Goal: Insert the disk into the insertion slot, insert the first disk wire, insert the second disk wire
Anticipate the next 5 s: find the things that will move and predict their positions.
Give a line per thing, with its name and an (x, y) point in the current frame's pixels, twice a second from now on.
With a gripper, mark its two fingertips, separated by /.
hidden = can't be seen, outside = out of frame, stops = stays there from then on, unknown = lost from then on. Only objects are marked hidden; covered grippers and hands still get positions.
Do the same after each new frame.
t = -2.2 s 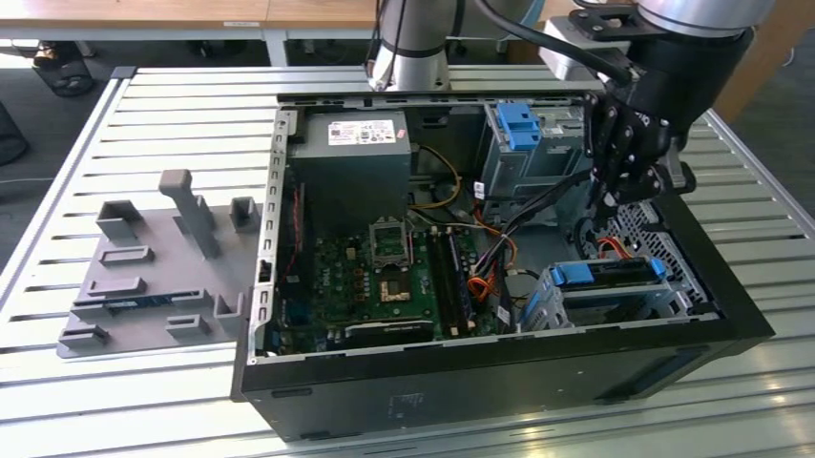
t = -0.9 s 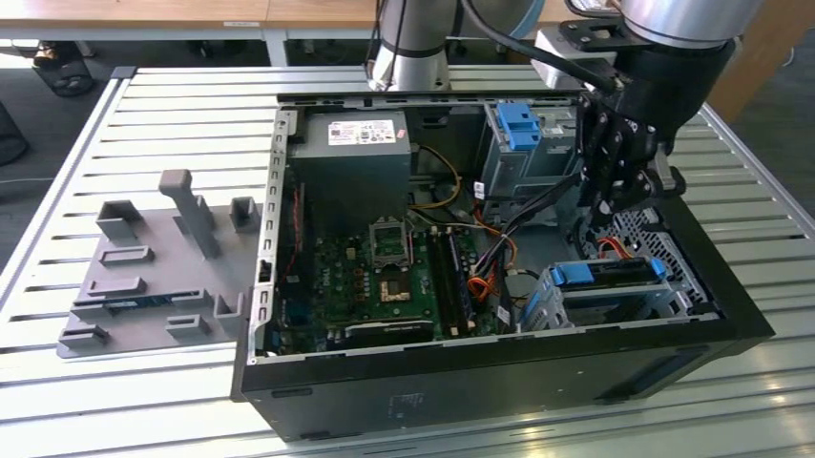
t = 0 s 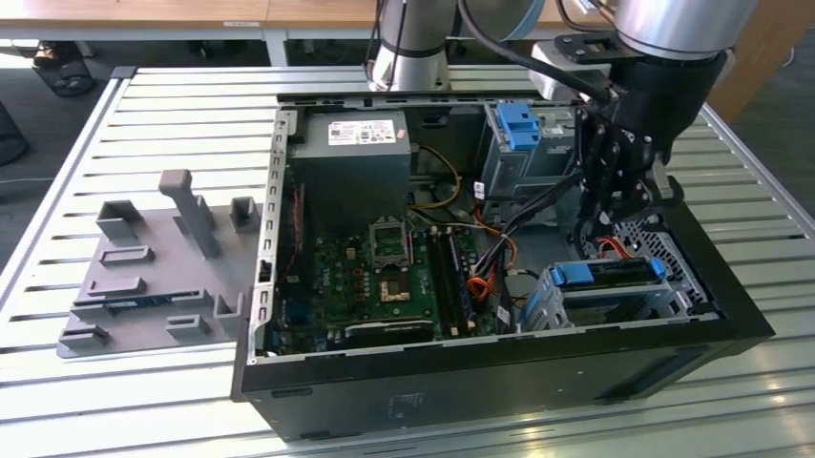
gripper: (587, 218)/(598, 235) (591, 227)/(597, 237) (591, 231)/(596, 239) stops

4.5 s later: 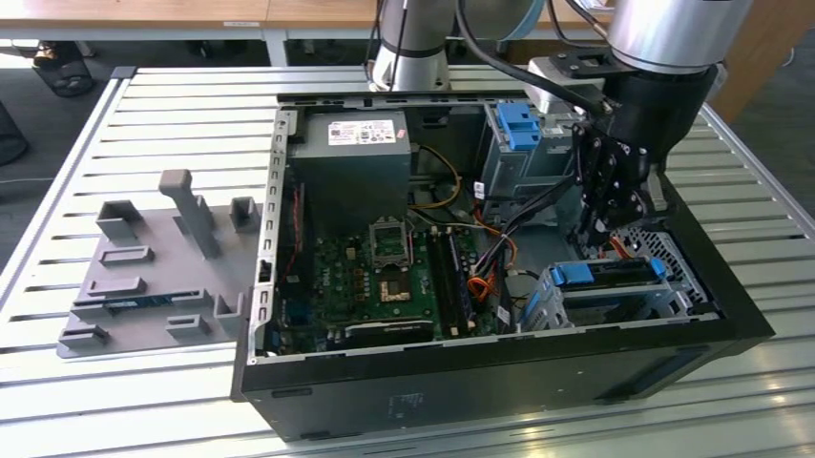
black disk connector with colored wires: (609, 249) (609, 251) (610, 253) (612, 256) (613, 259) (615, 262) (615, 264) stops
gripper: (589, 234)/(594, 242) (589, 235)/(594, 242) (592, 241)/(597, 249) (596, 249)/(600, 256) (597, 253)/(602, 260) (594, 249)/(598, 257) (596, 252)/(600, 261) stops

